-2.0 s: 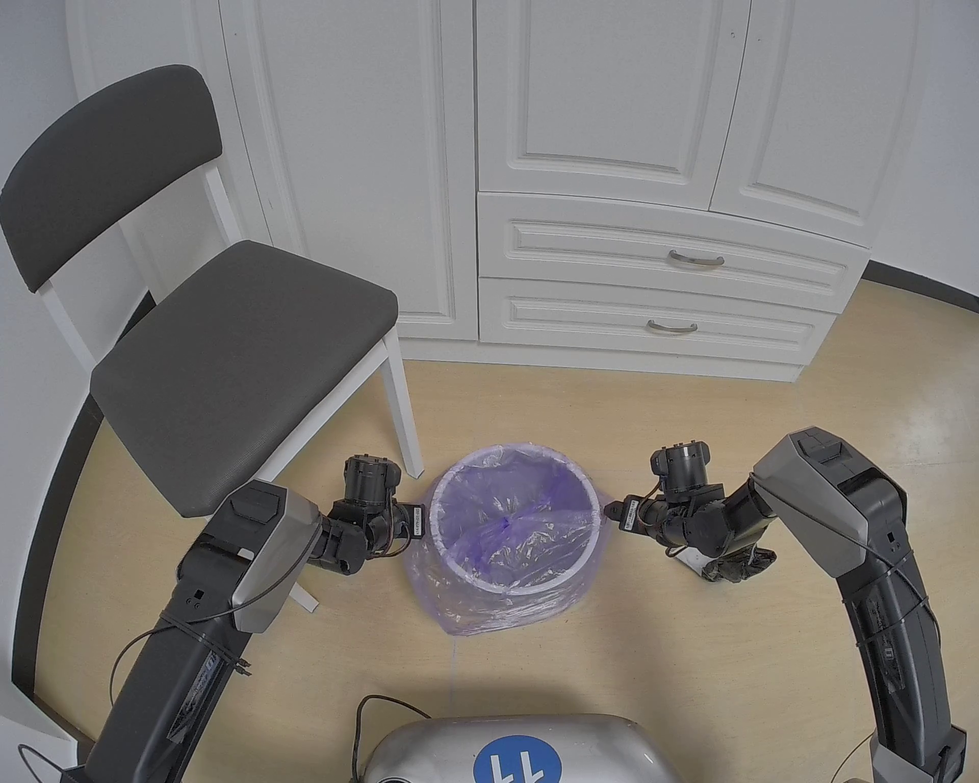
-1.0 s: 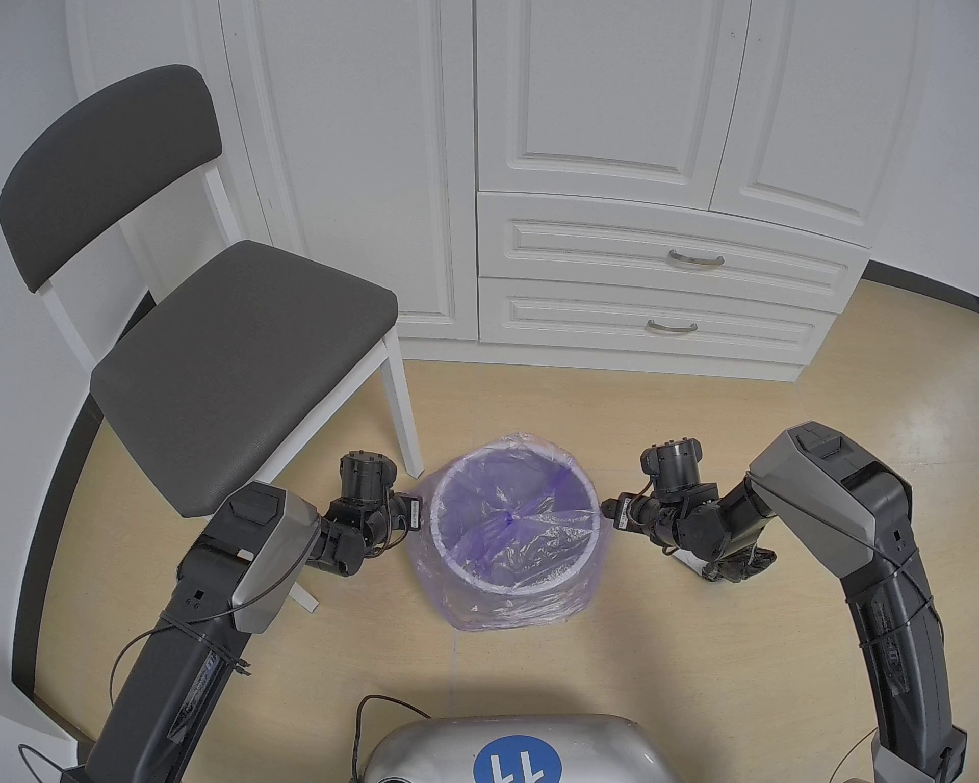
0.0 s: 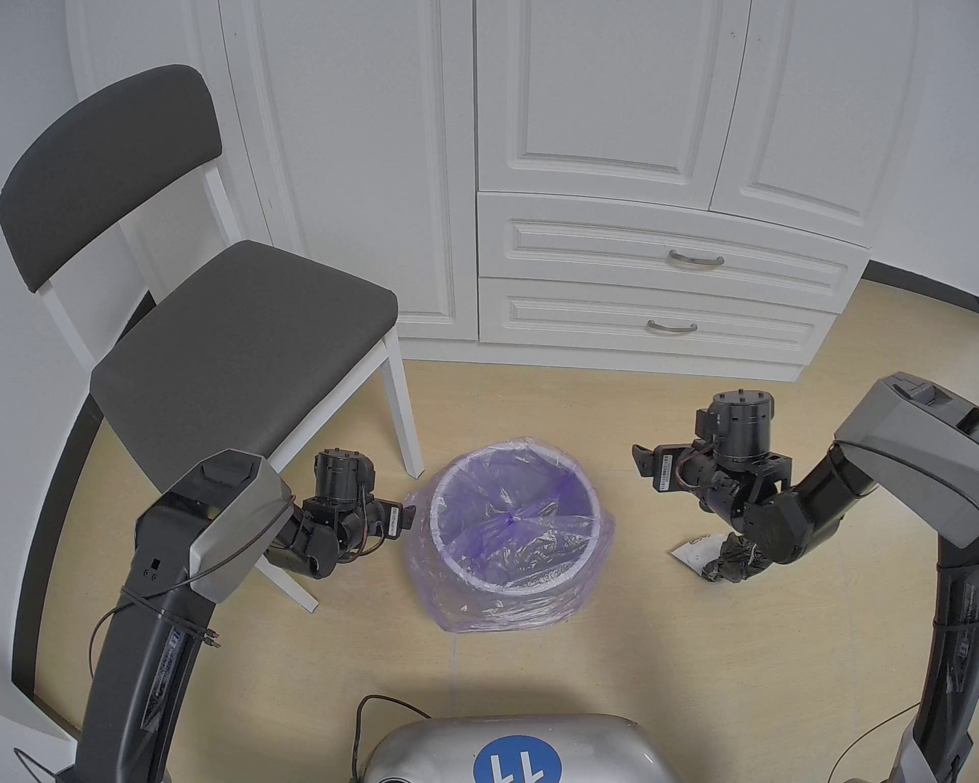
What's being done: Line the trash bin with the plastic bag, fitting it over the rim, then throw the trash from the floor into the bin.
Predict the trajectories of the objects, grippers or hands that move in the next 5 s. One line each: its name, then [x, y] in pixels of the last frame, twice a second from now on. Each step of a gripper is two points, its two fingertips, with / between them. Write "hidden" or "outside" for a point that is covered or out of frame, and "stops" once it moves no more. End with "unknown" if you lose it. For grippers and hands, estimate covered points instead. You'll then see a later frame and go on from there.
robot's left gripper: [354, 495]/[410, 506] [347, 455]/[413, 474] [412, 425]/[481, 456] [475, 440]/[539, 476] [478, 485]/[540, 515] [508, 525]/[572, 554] [497, 495]/[566, 516] [484, 518]/[548, 537] [477, 543]/[543, 565] [473, 528]/[537, 547] [502, 516]/[506, 517]
robot's right gripper: [639, 449]/[704, 445] [701, 424]/[766, 418] [744, 413]/[805, 407] [820, 380]/[876, 374] [831, 381]/[887, 374] [831, 382]/[886, 376] [832, 383]/[887, 376] [829, 389]/[884, 383] stops

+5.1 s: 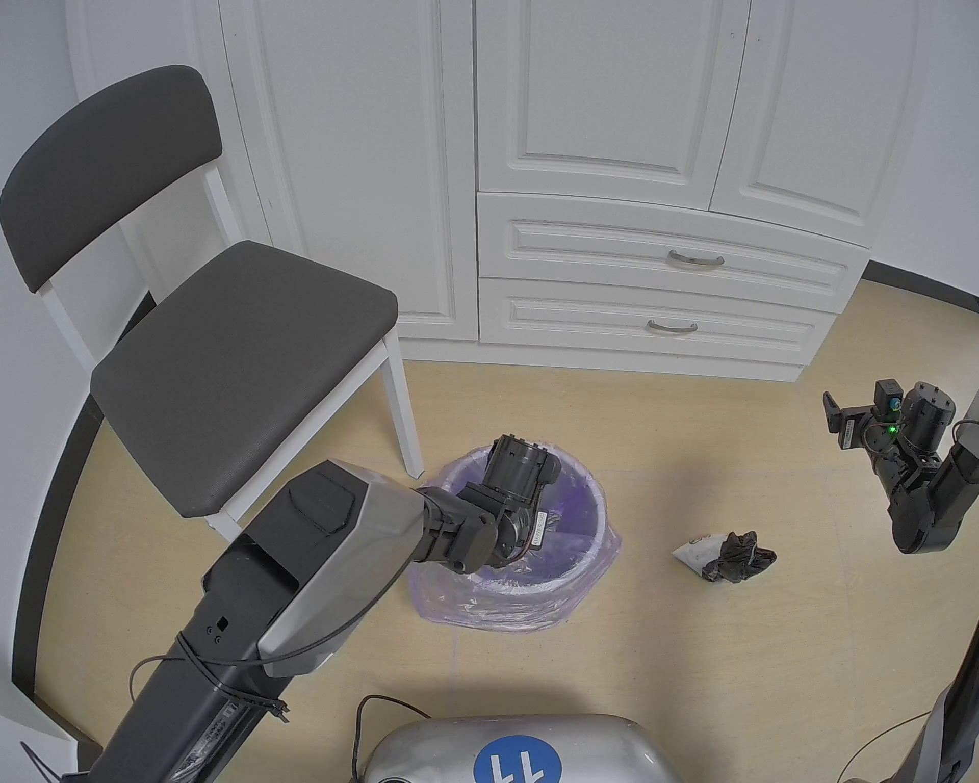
purple plastic bag: [512, 537] [512, 537] [512, 549] [512, 561] [512, 573] [512, 574] [512, 575] [512, 575] [511, 569] [487, 554] [485, 548]
white round trash bin: [520, 528] [520, 528] [521, 539] [521, 550] [522, 561] [522, 561] [522, 561] [522, 561] [519, 556] [495, 542] [491, 535]
crumpled black and white trash: [725, 557] [725, 557] [727, 566] [729, 575] [731, 584] [731, 584] [731, 584] [731, 584] [729, 579] [709, 570] [705, 566]
robot's left gripper: [504, 512]/[508, 512] [507, 511]/[511, 511] [510, 493]/[515, 494] [491, 530]/[495, 531] [513, 536]/[517, 537] [508, 566]/[512, 567] [496, 586]/[499, 587] [492, 570]/[495, 572] [492, 549]/[496, 551] [502, 519]/[506, 520] [490, 517]/[493, 518]
robot's right gripper: [829, 396]/[884, 390] [830, 395]/[885, 388] [832, 393]/[886, 386] [828, 398]/[883, 390] [820, 409]/[875, 400] [816, 419]/[871, 409] stops

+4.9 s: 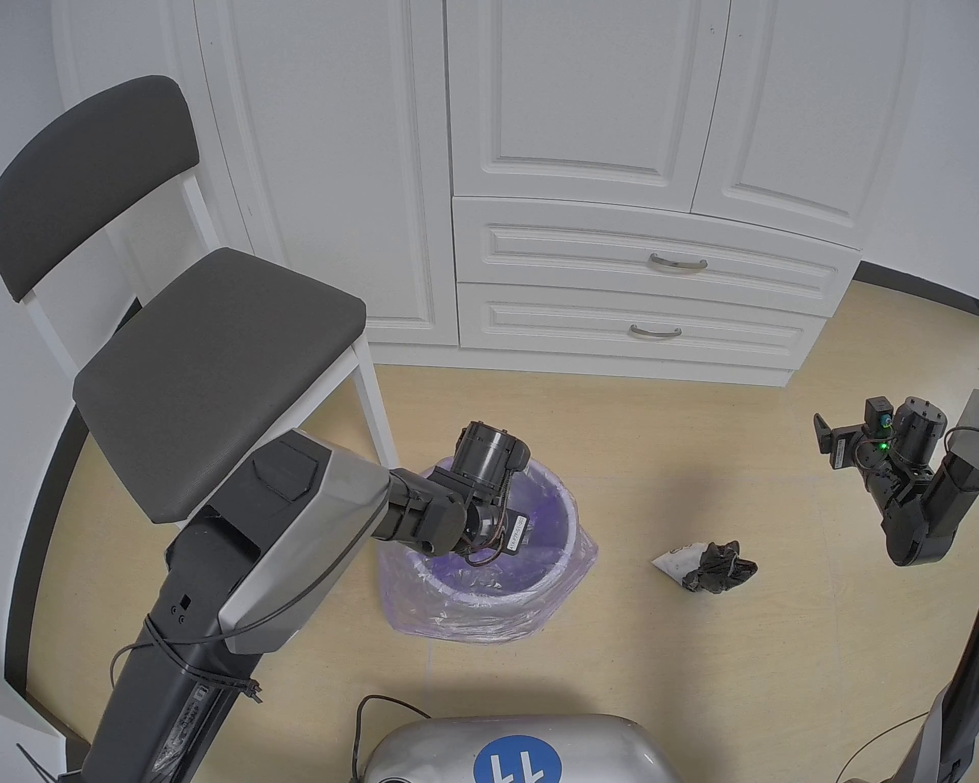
purple plastic bag: [485, 549] [484, 541] stops
white round trash bin: [491, 537] [490, 530] stops
robot's left gripper: [491, 519]/[495, 520] [490, 501]/[494, 502] [496, 483]/[499, 484] [485, 517]/[488, 518] [476, 540]/[479, 541] [484, 525]/[487, 527] [453, 530]/[457, 532] [413, 569]/[417, 571] [396, 560]/[399, 561] [392, 516]/[395, 518] [383, 510]/[386, 512]
robot's right gripper: [820, 418]/[875, 409] [818, 418]/[872, 409] [816, 420]/[870, 410] [817, 421]/[871, 411] [814, 425]/[868, 415] [816, 426]/[871, 416] [816, 426]/[870, 416] [812, 431]/[867, 420] [810, 437]/[864, 426] stops

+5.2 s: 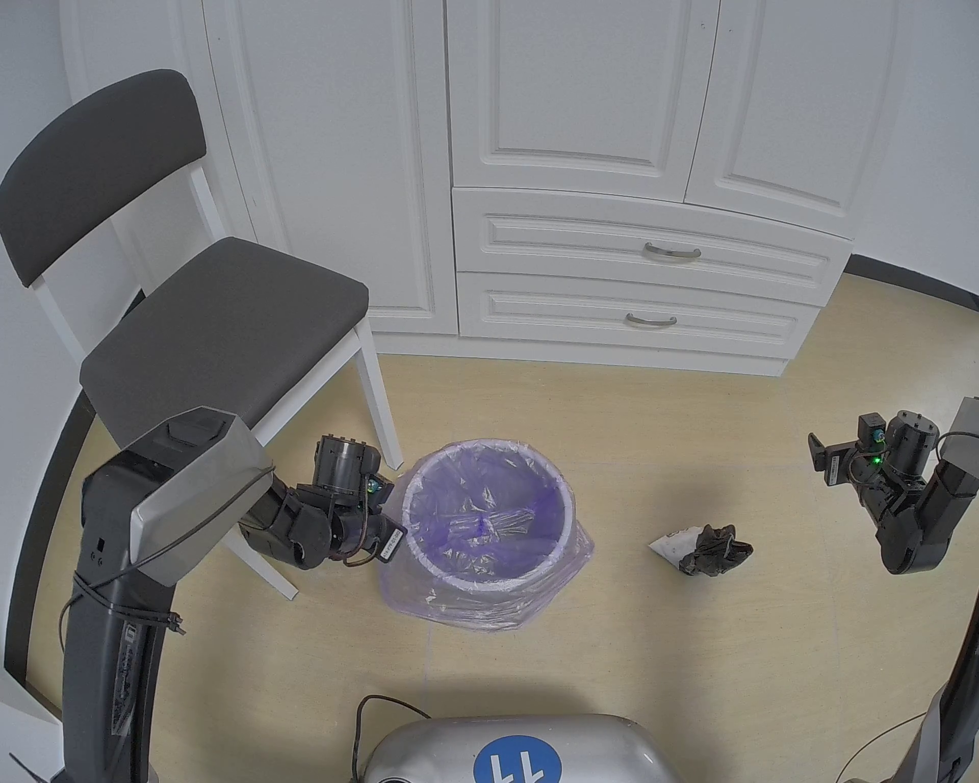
robot's left gripper: [381, 517]/[384, 519] [382, 494]/[386, 497] [360, 450]/[379, 459] [299, 393]/[396, 414] [258, 348]/[354, 361] [191, 319]/[277, 327] [175, 316]/[259, 323] [174, 319]/[258, 327] [169, 319]/[252, 325] [165, 318]/[247, 323] [162, 317]/[244, 322]
robot's right gripper: [815, 437]/[868, 427] [818, 429]/[873, 418] [813, 435]/[871, 420] [797, 441]/[857, 424] [674, 484]/[747, 456] [466, 568]/[543, 530] [345, 621]/[420, 582] [338, 650]/[403, 614] [398, 648]/[463, 623] [448, 618]/[513, 600] [501, 573]/[565, 562]

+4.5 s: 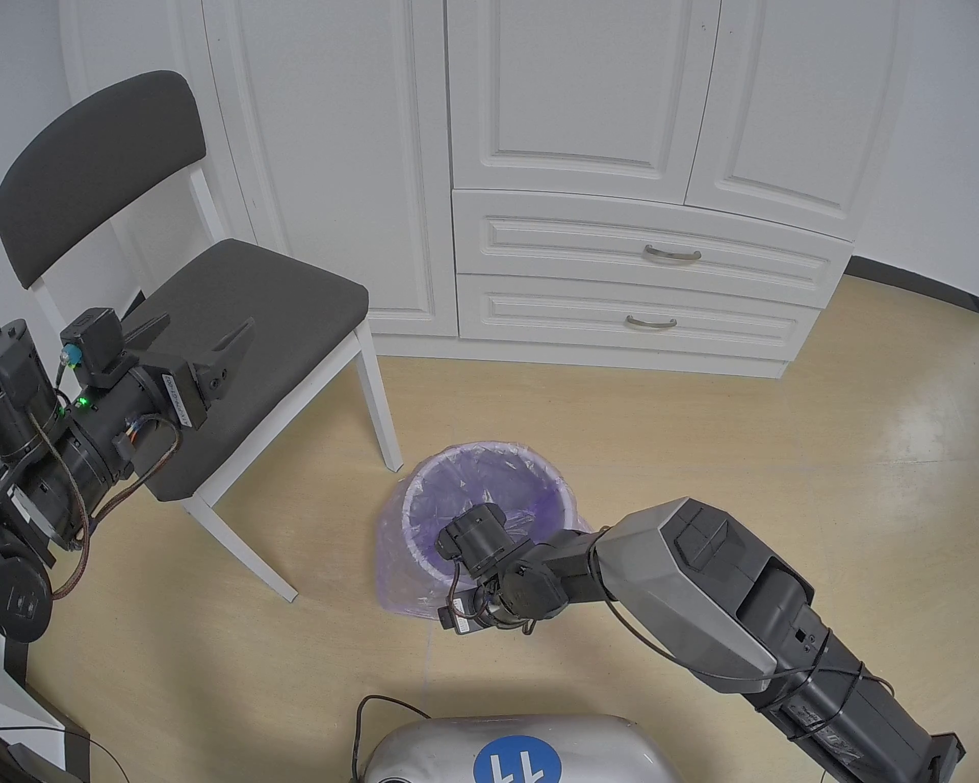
purple plastic bag: [483, 535] [492, 521] [502, 509] [510, 501] [515, 495] [516, 498] [520, 498] [535, 495] [535, 495] [527, 496] [523, 499]
white round trash bin: [489, 523] [499, 509] [511, 496] [520, 488] stops
robot's left gripper: [165, 318]/[247, 323] [162, 317]/[244, 322] [164, 321]/[246, 326] [168, 322]/[249, 329] [171, 324]/[252, 332] [171, 320]/[252, 327] [176, 323]/[258, 337] [161, 308]/[244, 325] [115, 288]/[194, 298] stops
robot's right gripper: [448, 618]/[513, 600] [501, 573]/[565, 562] [543, 563]/[604, 551] [578, 533]/[636, 519] [588, 534]/[644, 522] [586, 556]/[640, 544] [603, 552]/[660, 541] [647, 520]/[710, 509] [671, 502]/[736, 491] [617, 497]/[675, 489] [618, 509]/[671, 500]

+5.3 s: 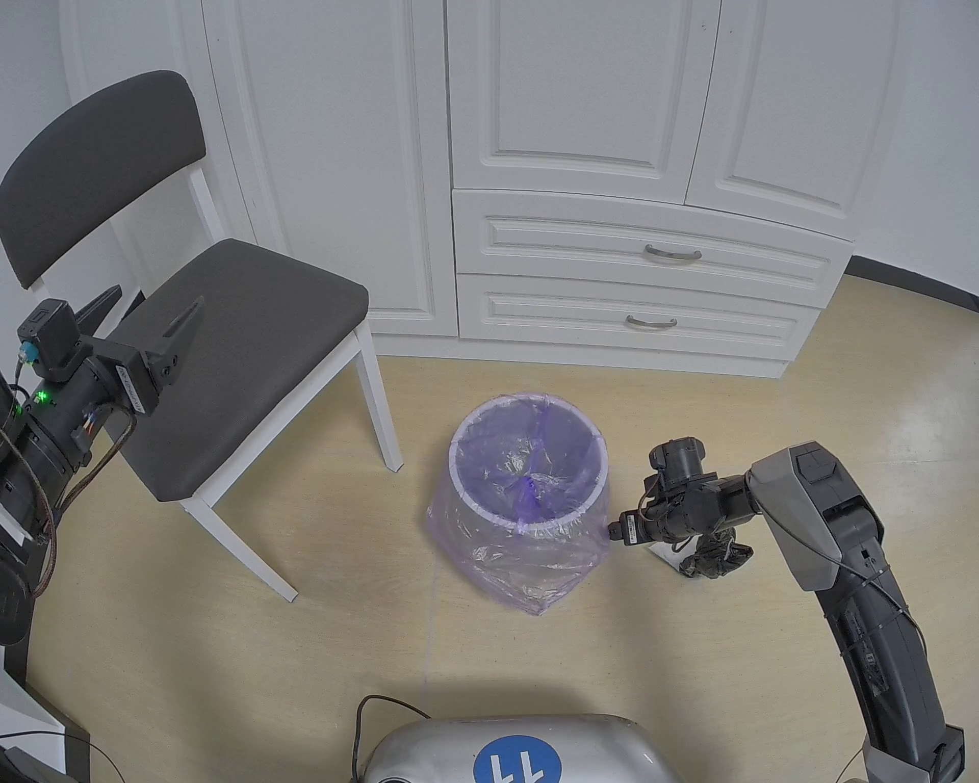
crumpled black and white trash: [702, 551] [702, 551] [702, 551] [702, 551] [702, 551] [702, 551] [700, 551] [699, 552] [692, 524] [716, 376] [635, 379]
robot's left gripper: [117, 292]/[196, 302] [117, 295]/[196, 305] [114, 294]/[194, 305] [124, 302]/[206, 320] [145, 312]/[229, 338] [155, 307]/[240, 334] [159, 314]/[244, 342] [161, 317]/[246, 346] [159, 306]/[247, 339] [143, 273]/[236, 305] [113, 237]/[213, 272]
robot's right gripper: [608, 532]/[658, 524] [635, 543]/[687, 535] [683, 495]/[740, 484] [714, 536]/[765, 521] [696, 522]/[744, 519] [692, 548]/[739, 547] [695, 569]/[742, 567] [716, 570]/[719, 570] [709, 547]/[712, 547] [740, 410]/[744, 409] [663, 401]/[668, 401]

